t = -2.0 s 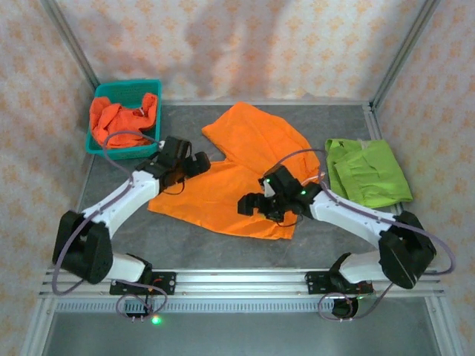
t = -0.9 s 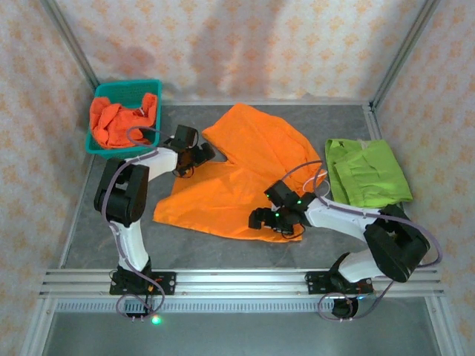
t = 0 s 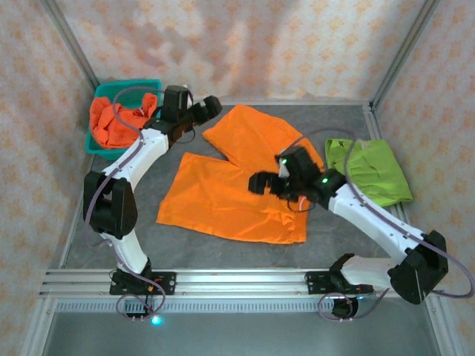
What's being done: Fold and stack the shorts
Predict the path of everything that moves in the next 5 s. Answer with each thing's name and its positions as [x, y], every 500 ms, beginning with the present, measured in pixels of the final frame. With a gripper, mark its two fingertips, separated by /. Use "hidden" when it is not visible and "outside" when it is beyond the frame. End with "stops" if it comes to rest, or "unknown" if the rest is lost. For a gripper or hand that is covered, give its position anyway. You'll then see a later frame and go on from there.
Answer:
orange drawstring shorts: [244, 180] [244, 180] [242, 181] [239, 182] [236, 182] stops
robot's left gripper: [197, 118]/[217, 106] [224, 124]/[243, 113] [224, 140]/[242, 129] [205, 151]/[223, 140] [197, 154]/[216, 141] [192, 97]/[216, 90] [193, 127]/[214, 122] [191, 124]/[210, 118] [199, 125]/[210, 119] [205, 120]/[205, 120] [206, 93]/[212, 93]
robot's right gripper: [252, 187]/[275, 192] [285, 157]/[307, 169] [288, 159]/[309, 170] [284, 153]/[305, 162] [274, 147]/[295, 155] [273, 125]/[295, 133] [283, 154]/[305, 159] [287, 171]/[309, 177] [287, 174]/[309, 180] stops

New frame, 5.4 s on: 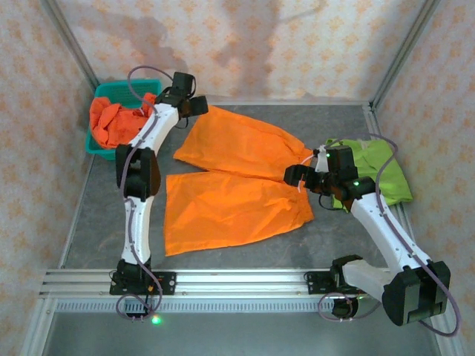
orange drawstring shorts: [234, 180] [234, 180] [234, 180] [234, 180] [234, 180] [234, 180] [234, 180] [234, 180] [234, 179] [235, 178] [235, 171]
robot's left gripper: [181, 109]/[201, 106] [169, 140]/[192, 129] [166, 208]/[185, 193] [158, 233]/[175, 218] [161, 245]/[173, 237] [159, 252]/[171, 247] [168, 251]/[176, 247] [171, 243]/[171, 243] [172, 227]/[172, 227] [174, 226]/[174, 226] [172, 216]/[172, 216]
robot's right gripper: [287, 176]/[309, 181] [286, 183]/[307, 192] [285, 199]/[304, 212] [283, 200]/[302, 214] [287, 192]/[306, 206] [286, 194]/[306, 207] [286, 194]/[306, 207] [288, 196]/[308, 209] [304, 217]/[315, 226] [303, 216]/[311, 224] [305, 211]/[305, 211]

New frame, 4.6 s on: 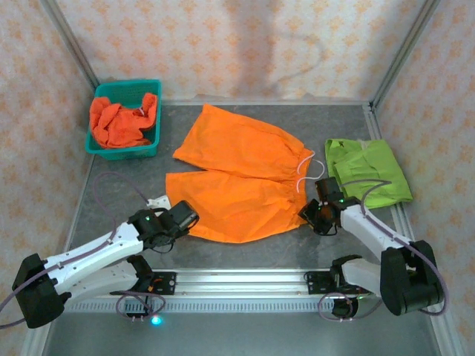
orange drawstring shorts: [235, 178] [235, 169] [233, 166] [231, 172] [235, 174] [238, 175] stops
robot's left gripper: [174, 226]/[174, 226] [171, 210]/[171, 210] [151, 183]/[151, 183] [154, 155]/[154, 155] [170, 142]/[170, 142] [178, 129]/[194, 124] [173, 138]/[198, 126] [191, 184]/[214, 173] [187, 199]/[209, 186] [182, 208]/[203, 194] [180, 197]/[201, 184]
robot's right gripper: [303, 216]/[310, 224] [306, 205]/[306, 205] [311, 184]/[311, 184] [314, 179]/[314, 179] [318, 177]/[318, 177] [318, 162]/[326, 176] [310, 159]/[325, 179] [259, 156]/[278, 170] [218, 156]/[237, 169] [233, 134]/[249, 150] [244, 132]/[263, 146]

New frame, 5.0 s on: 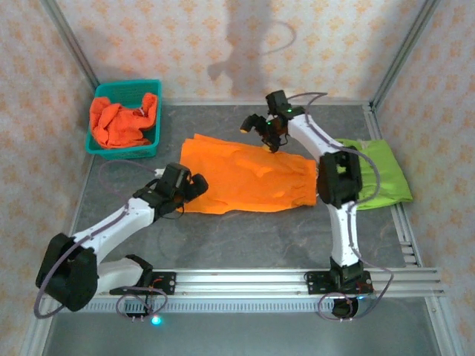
orange drawstring shorts: [240, 177] [240, 177] [240, 177] [240, 178] [257, 173] [272, 169] [269, 172] [265, 174] stops
robot's left gripper: [180, 198]/[201, 184] [182, 182]/[205, 173] [183, 184]/[205, 176] [182, 184]/[205, 176] [182, 184]/[205, 176] [181, 184]/[204, 176] [179, 188]/[202, 179] [184, 182]/[205, 173] [189, 183]/[209, 174] [189, 182]/[209, 173] [207, 178]/[226, 169]
robot's right gripper: [244, 132]/[262, 146] [301, 170]/[325, 182] [302, 183]/[318, 190] [309, 185]/[310, 185] [314, 150]/[315, 150] [324, 130]/[325, 130] [230, 169]/[254, 159] [278, 143]/[304, 149] [288, 163]/[312, 167] [283, 165]/[306, 169] [283, 162]/[307, 167]

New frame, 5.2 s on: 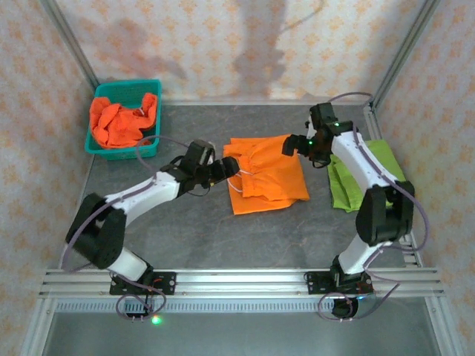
orange drawstring shorts: [265, 174] [266, 174] [270, 173] [262, 174] [253, 180] [246, 182] [246, 182] [246, 182] [246, 182] [249, 181] [267, 174]
robot's left gripper: [219, 176]/[236, 168] [240, 180]/[251, 174] [253, 176]/[253, 176] [256, 148]/[256, 148] [218, 190]/[218, 190] [208, 189]/[220, 187] [216, 162]/[236, 154] [223, 191]/[241, 179] [223, 190]/[240, 179] [218, 188]/[236, 176] [204, 174]/[223, 166]
robot's right gripper: [287, 153]/[312, 159] [296, 149]/[322, 157] [298, 154]/[324, 161] [301, 152]/[328, 159] [293, 168]/[317, 177] [281, 176]/[305, 183] [276, 171]/[299, 178] [269, 174]/[290, 179] [267, 179]/[283, 182] [270, 182]/[274, 183] [287, 175]/[287, 175]

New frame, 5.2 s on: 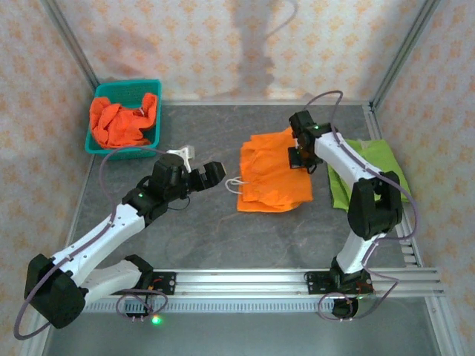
orange drawstring shorts: [275, 171] [303, 166] [334, 161] [343, 154] [348, 155] [357, 161] [362, 164] stops
robot's left gripper: [203, 176]/[223, 168] [203, 177]/[224, 170] [204, 179]/[225, 172] [204, 179]/[225, 172] [205, 181]/[226, 173] [201, 181]/[223, 173] [163, 165]/[190, 156] [121, 144]/[149, 127] [95, 136]/[115, 114] [102, 144]/[115, 132] [108, 119]/[109, 119]
robot's right gripper: [301, 164]/[301, 164] [336, 149]/[337, 149] [351, 138]/[352, 138] [356, 130]/[356, 130] [364, 136]/[365, 135] [375, 140]/[399, 130] [359, 136]/[390, 149] [328, 180]/[353, 190] [328, 179]/[351, 190] [320, 183]/[342, 192] [320, 184]/[342, 193]

